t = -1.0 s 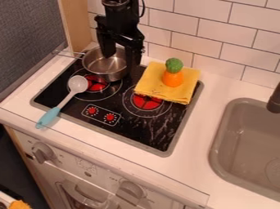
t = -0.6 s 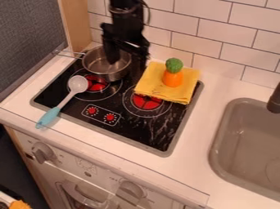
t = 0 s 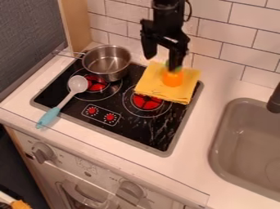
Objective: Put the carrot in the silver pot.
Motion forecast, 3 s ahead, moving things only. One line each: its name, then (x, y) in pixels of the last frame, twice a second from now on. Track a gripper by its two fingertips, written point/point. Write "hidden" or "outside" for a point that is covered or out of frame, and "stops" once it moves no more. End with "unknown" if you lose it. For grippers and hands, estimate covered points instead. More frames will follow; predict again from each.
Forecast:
orange toy carrot with green top: (173, 73) (173, 73) (174, 73) (139, 60) (105, 47) (105, 60) (110, 62)
black robot gripper: (149, 58)/(173, 71) (160, 67)/(179, 76) (164, 69)/(181, 77) (129, 56)/(146, 63) (95, 43)/(111, 49) (95, 57)/(111, 64) (97, 58)/(116, 65)

